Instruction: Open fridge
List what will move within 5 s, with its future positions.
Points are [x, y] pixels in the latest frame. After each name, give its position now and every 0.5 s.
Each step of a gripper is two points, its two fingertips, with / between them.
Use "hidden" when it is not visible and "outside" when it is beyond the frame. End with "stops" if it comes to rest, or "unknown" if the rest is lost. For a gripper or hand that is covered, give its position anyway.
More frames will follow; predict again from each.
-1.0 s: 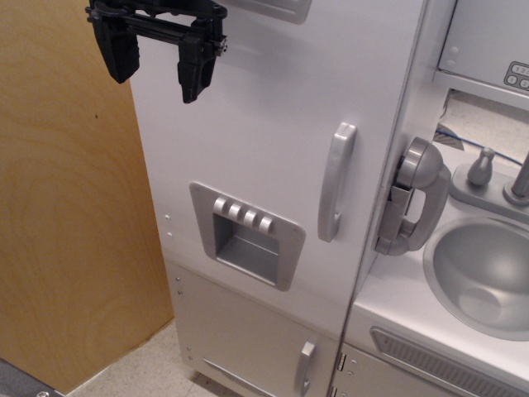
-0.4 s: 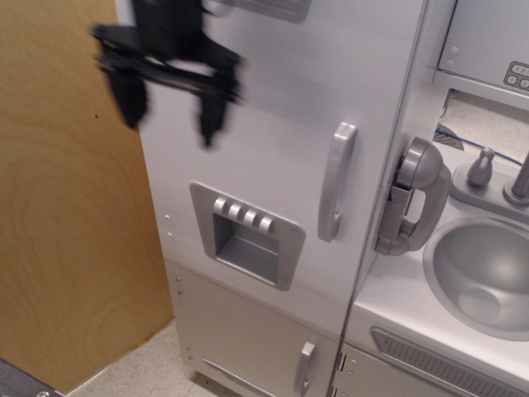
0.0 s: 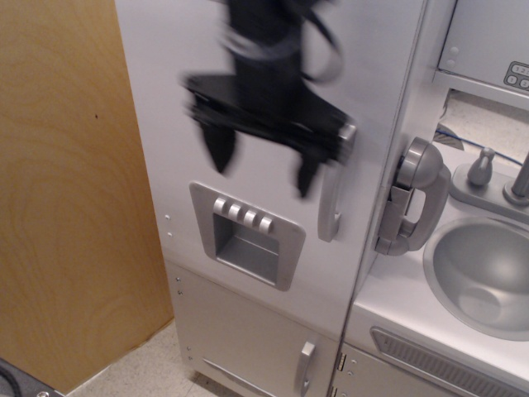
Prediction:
white toy fridge door: [263, 149] [263, 149] [263, 149] [263, 149] [263, 149] [260, 152] [246, 160] stops
black robot gripper: [221, 173]/[303, 197] [284, 183]/[360, 205] [309, 181]/[379, 205] [305, 185]/[366, 206] [312, 191]/[335, 199] [303, 201]/[326, 210] [261, 227]/[289, 239] [254, 257]/[327, 295] [360, 279]/[440, 320] [417, 246]/[500, 277] [370, 208]/[446, 235]

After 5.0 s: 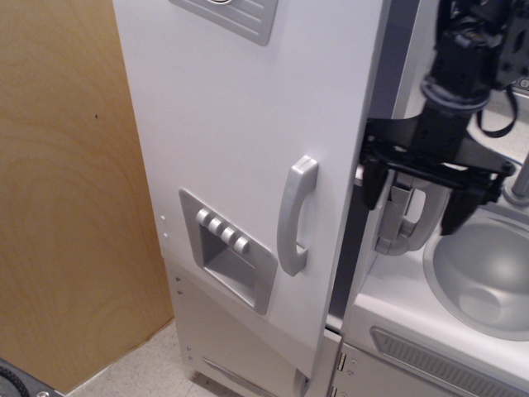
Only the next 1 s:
white toy fridge door: [246, 160] [173, 175] [68, 189]
black robot gripper: [370, 208]/[446, 235] [281, 227]/[356, 256] [155, 233]/[226, 263]

